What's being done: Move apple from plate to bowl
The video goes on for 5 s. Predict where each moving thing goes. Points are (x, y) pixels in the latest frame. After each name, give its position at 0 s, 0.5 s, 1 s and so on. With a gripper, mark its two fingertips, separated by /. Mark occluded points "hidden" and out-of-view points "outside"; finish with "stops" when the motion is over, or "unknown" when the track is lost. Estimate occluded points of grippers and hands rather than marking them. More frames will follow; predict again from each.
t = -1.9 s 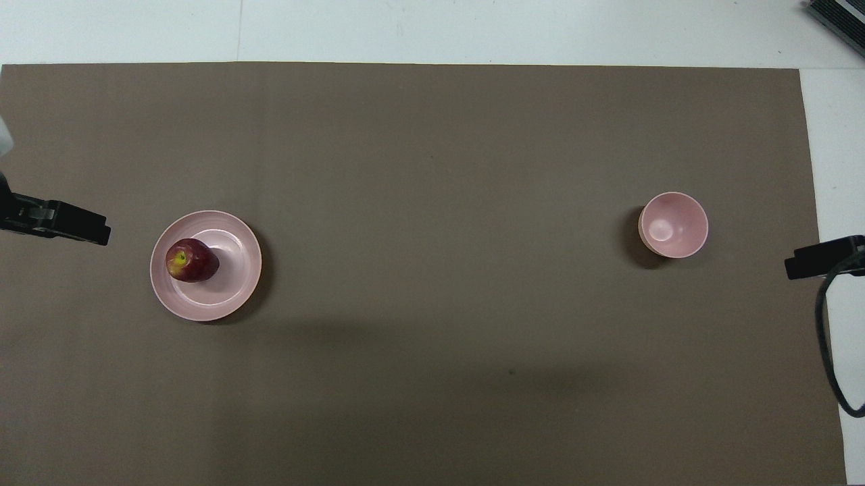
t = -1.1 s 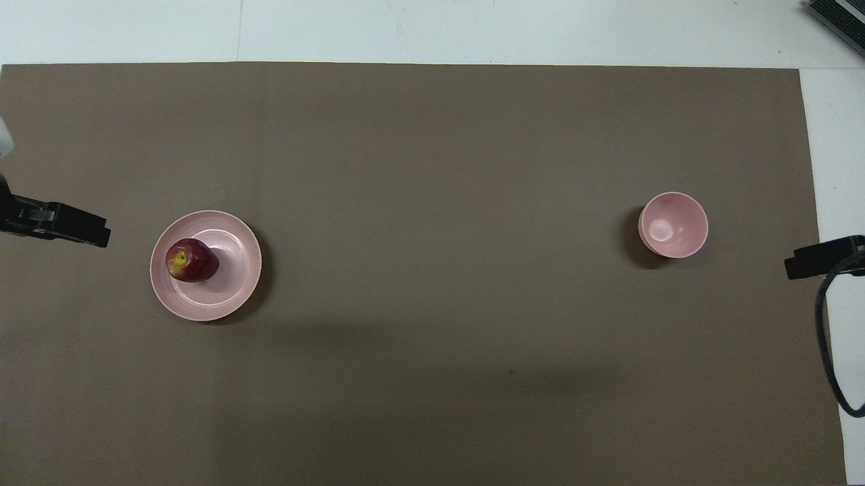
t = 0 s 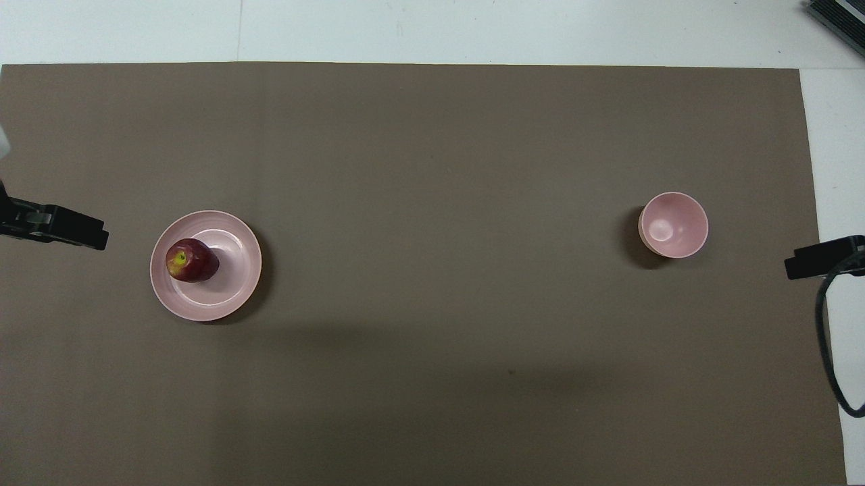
robot's left gripper: (98, 239)/(22, 229) (98, 240)/(21, 230) (98, 241)/(21, 231) (111, 249)/(37, 240) (149, 246)/(84, 238) (181, 256)/(124, 248) (212, 266)/(162, 259) (218, 265)/(170, 259) (215, 260)/(176, 254) (214, 263)/(176, 257) (209, 255)/(168, 249)

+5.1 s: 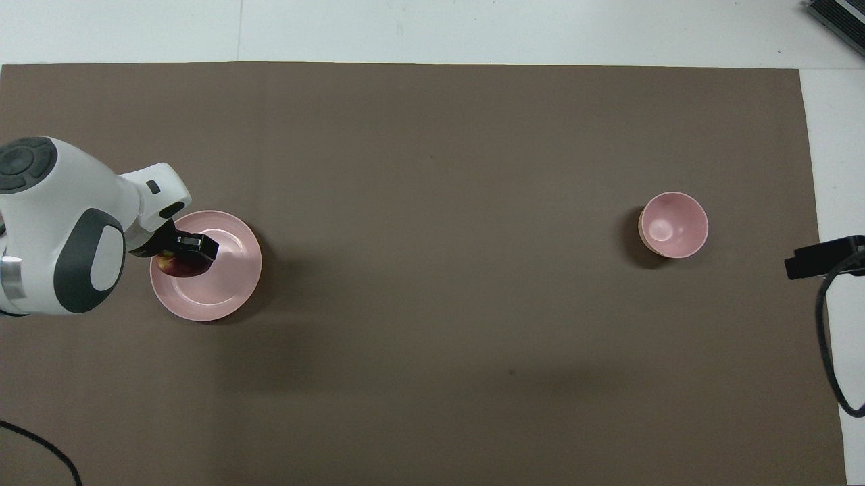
red apple: (182, 257) (206, 260) (319, 271) (341, 267) (387, 263) (439, 267) (483, 281) (521, 294) (566, 310) (603, 318) (614, 327)
robot's left gripper: (210, 255)/(169, 249) (276, 260)/(235, 267) (347, 257)/(312, 276) (377, 244)/(344, 273) (416, 237)/(384, 273) (464, 246)/(438, 293) (501, 251)/(480, 309) (547, 270)/(530, 333) (597, 280)/(589, 347) (620, 286)/(616, 354) (629, 295)/(625, 364)
robot's right gripper: outside/(793, 268) outside/(793, 268) (830, 265)/(757, 273) (722, 272)/(674, 272) (676, 281)/(646, 272) (633, 284)/(625, 266) (621, 289)/(618, 273) (614, 294)/(610, 278) (603, 299)/(600, 280) (601, 317)/(597, 299) (600, 327)/(597, 311)

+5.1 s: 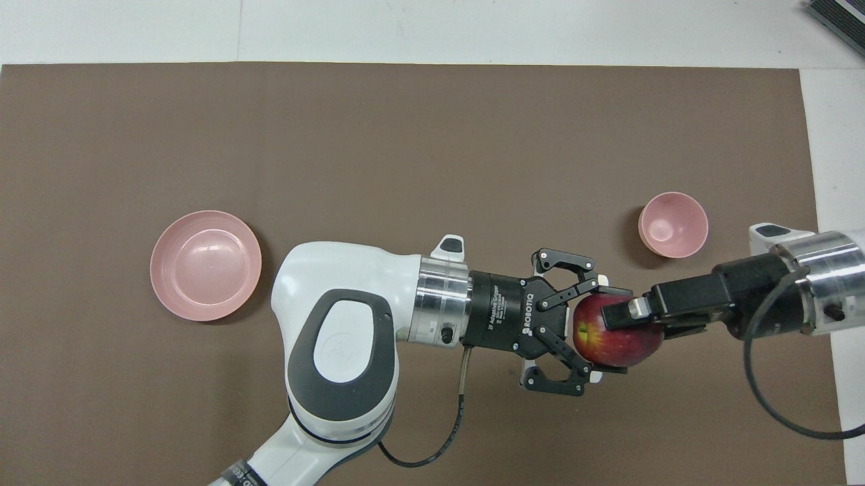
red apple: (618, 329) (619, 330) (621, 334) (624, 336) (636, 329) (664, 300) (684, 268) (681, 226) (676, 227) stops
robot's left gripper: (629, 296)/(625, 364) (630, 297)/(626, 365) (633, 301)/(629, 370) (632, 299)/(624, 376) (599, 297)/(567, 374) (507, 260)/(461, 310) (396, 227)/(339, 238) (287, 217)/(228, 215) (221, 203)/(158, 200) (208, 202)/(145, 201) (165, 199)/(100, 200)
robot's right gripper: (602, 333)/(599, 317) (603, 336)/(601, 320) (600, 339)/(596, 321) (601, 341)/(594, 324) (623, 333)/(605, 320) (677, 291)/(642, 286) (708, 229)/(663, 239) (714, 214)/(670, 231) (703, 216)/(661, 231) (699, 219)/(658, 234) (697, 220)/(657, 234)

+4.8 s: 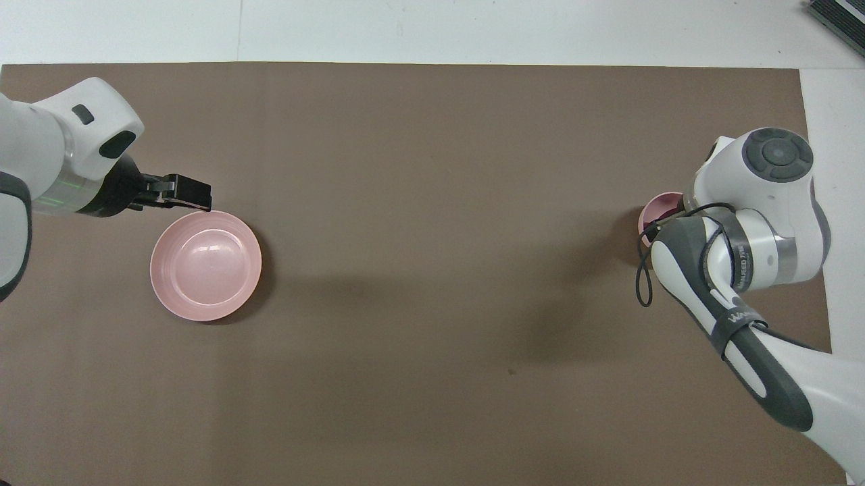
robot's left gripper: (185, 200)/(122, 201) (134, 207)/(64, 207) (103, 223)/(27, 223) (93, 230)/(17, 231) (84, 243)/(7, 245) (62, 256)/outside stops
robot's right gripper: (698, 220)/(658, 234) (697, 221)/(656, 235) (701, 219)/(654, 235) (717, 211)/(665, 223) (774, 232)/(710, 237) (794, 252)/(722, 254) (854, 259)/(772, 261) stops

